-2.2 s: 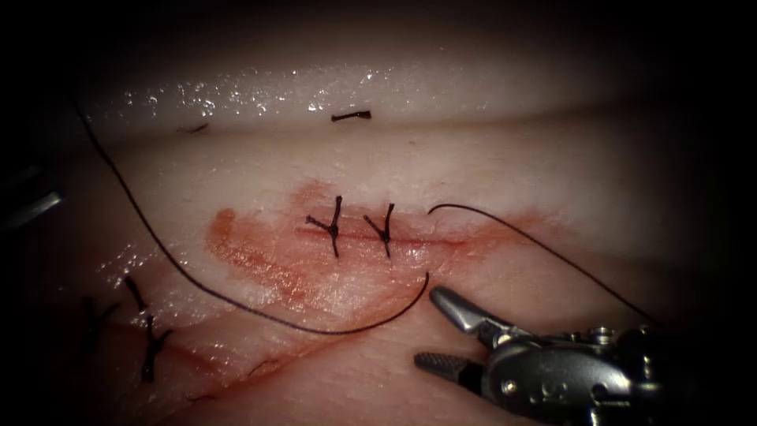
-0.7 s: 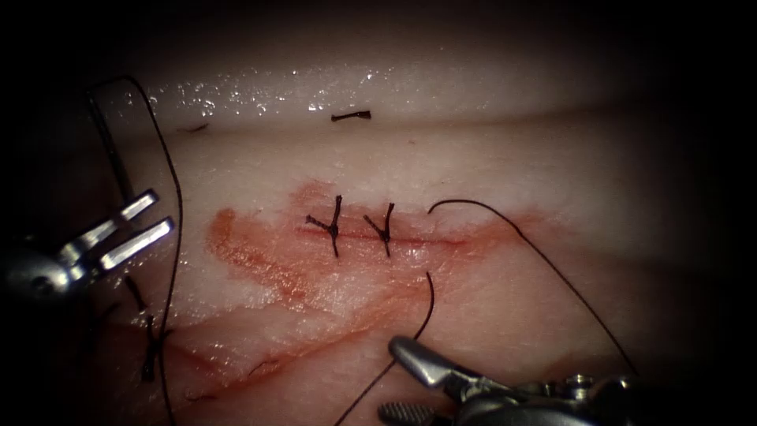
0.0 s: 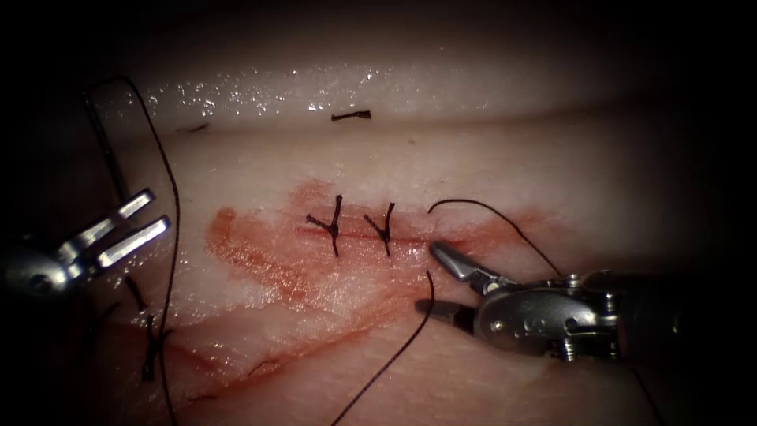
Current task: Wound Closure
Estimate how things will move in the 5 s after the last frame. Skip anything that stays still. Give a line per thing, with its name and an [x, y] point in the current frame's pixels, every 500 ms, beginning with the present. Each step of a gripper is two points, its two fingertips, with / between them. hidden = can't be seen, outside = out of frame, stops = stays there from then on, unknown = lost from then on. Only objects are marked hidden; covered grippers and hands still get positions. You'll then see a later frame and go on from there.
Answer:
curved suture needle: [114, 167] [119, 169] [123, 171] [125, 173] [129, 174] [132, 177] stops
black suture thread: [343, 270] [414, 260] [271, 204] [273, 205] [274, 204] [274, 225] [272, 243] [273, 246] stops
left gripper: [150, 193]/[168, 221] [160, 194]/[176, 222] [164, 198]/[182, 225] [167, 199]/[184, 226] [170, 200]/[187, 229] [174, 203]/[189, 231] stops
right gripper: [432, 246]/[416, 305] [349, 420]/[347, 424] [418, 347]/[405, 415] [413, 354]/[403, 406] [406, 367]/[402, 390] outside outside outside [433, 280]/[421, 347] [428, 255]/[418, 314] [412, 297]/[406, 335]

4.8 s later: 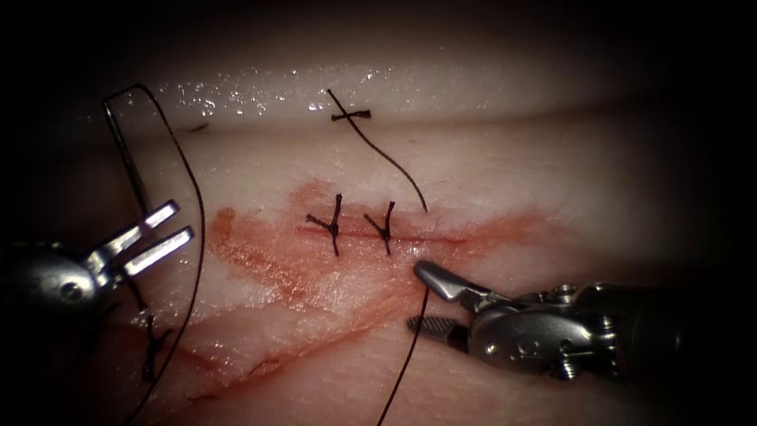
curved suture needle: [132, 179] [134, 180] [142, 185] [206, 198] [264, 209] [282, 227] [270, 233] [246, 233] [221, 228] [200, 218] [196, 217]
black suture thread: [277, 246] [282, 251] [282, 260] [300, 272] [310, 277] [315, 275] [312, 276] [306, 273] [299, 257] [284, 255] [282, 254]
left gripper: [175, 205]/[192, 232] [177, 206]/[193, 233] [187, 212]/[202, 239] [254, 227]/[270, 251] [316, 234]/[326, 256] [336, 256]/[345, 276] [325, 263]/[334, 284] [302, 265]/[312, 285] [267, 246]/[284, 280] [203, 197]/[249, 304] [304, 260]/[312, 370]
right gripper: [416, 267]/[408, 323] [405, 342]/[403, 353] [382, 357]/[380, 419] [516, 266]/[493, 336] [446, 200]/[491, 157] [439, 180]/[475, 147] [411, 177]/[439, 152] [419, 157]/[423, 150] [435, 127]/[445, 114] [468, 126]/[505, 81] [494, 180]/[537, 119]

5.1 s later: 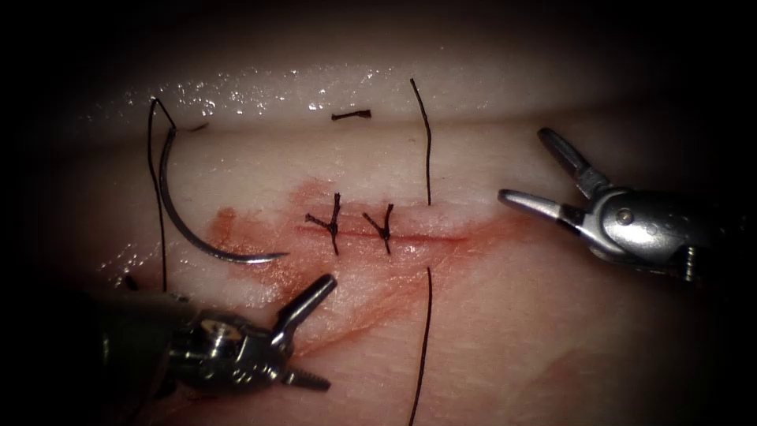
black suture thread: [282, 254] [282, 254] [282, 254] [281, 254] [281, 254] [280, 254] [281, 254] [293, 254] [305, 252] [313, 247] [313, 245]
left gripper: [332, 278]/[329, 386] [420, 310]/[409, 376] [438, 391]/[426, 418] [434, 399]/[425, 415] [424, 388]/[420, 402] [419, 373]/[416, 385] [416, 357]/[409, 386] [405, 341]/[393, 407] [420, 335]/[406, 415] [452, 349]/[433, 422] [431, 330]/[418, 406]
right gripper: [499, 194]/[542, 130] [494, 224]/[533, 157] [493, 228]/[530, 161] [472, 238]/[495, 218] [445, 251]/[452, 288] [417, 256]/[414, 327] [407, 277]/[405, 299] [433, 254]/[432, 265] [455, 212]/[453, 222] [459, 160]/[457, 170] [461, 153]/[458, 163]

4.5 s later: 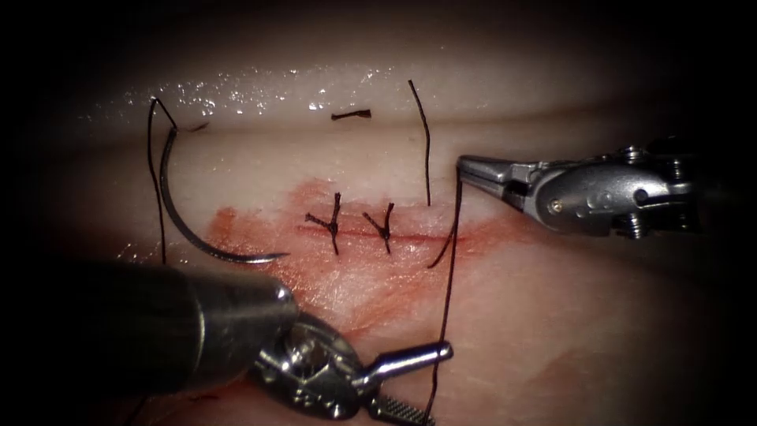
black suture thread: [313, 247] [313, 245] [312, 243] [311, 243] [310, 243] [309, 243] [295, 246] [280, 243] [283, 234] [287, 240] [281, 233]
left gripper: [452, 349]/[433, 422] [431, 330]/[418, 406] [411, 311]/[403, 389] [431, 329]/[427, 412] [440, 357]/[433, 424] [442, 396]/[438, 422] [395, 359]/[397, 372] [293, 273]/[296, 288] [276, 272]/[278, 288] [296, 301]/[297, 315] [305, 248]/[306, 264]
right gripper: [459, 160]/[457, 170] [461, 153]/[458, 163] [462, 145]/[460, 156] [456, 147]/[454, 157] [452, 144]/[450, 155] [452, 142]/[450, 153] [456, 156]/[453, 171] [479, 176]/[459, 250] [559, 124]/[538, 217] [462, 63]/[462, 75] [406, 140]/[406, 149]

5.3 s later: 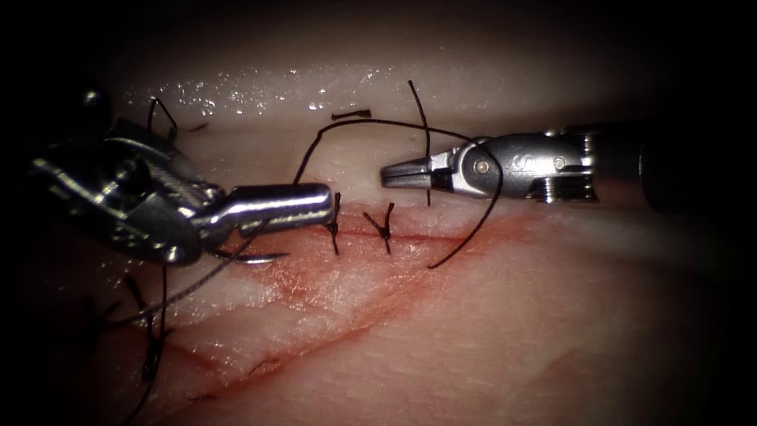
black suture thread: [282, 225] [276, 221] [274, 220] [277, 228] [280, 246] [277, 254] [260, 239] [244, 226] [237, 222] stops
left gripper: [330, 195]/[331, 213] [347, 164]/[347, 178] [358, 151]/[358, 163] [371, 175]/[371, 187] [405, 224]/[404, 235] [428, 239]/[426, 251] [421, 188]/[420, 203] [417, 144]/[416, 160] [421, 123]/[420, 138] [421, 115]/[420, 129] [415, 125]/[414, 140]
right gripper: [382, 172]/[382, 182] [383, 180]/[383, 190] [397, 188]/[396, 199] [414, 187]/[413, 196] [391, 168]/[390, 178] [363, 162]/[362, 173] [359, 178]/[359, 187] [355, 193]/[354, 207] [350, 203]/[342, 247] [354, 218]/[345, 264] [373, 238]/[371, 246]

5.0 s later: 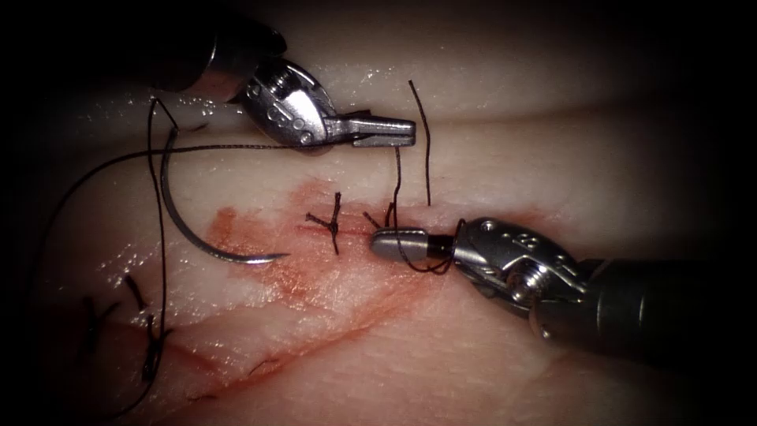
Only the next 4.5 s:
black suture thread: [234, 225] [234, 230] [235, 235] [236, 240] [236, 242] [244, 245] [254, 250] [260, 250] [258, 242] [258, 239]
left gripper: [415, 125]/[414, 140] [410, 143]/[409, 157] [403, 166]/[402, 180] [391, 200]/[391, 212] [384, 192]/[386, 204] [387, 188]/[390, 200] [409, 204]/[413, 216] [423, 208]/[428, 220] [426, 193]/[430, 206] [427, 187]/[431, 201]
right gripper: [373, 238]/[371, 246] [365, 236]/[364, 245] [359, 229]/[357, 238] [353, 198]/[348, 217] [354, 160]/[332, 217] [391, 159]/[371, 207] [411, 147]/[389, 184] [426, 135]/[401, 164] [431, 123]/[404, 149] [412, 134]/[404, 145]

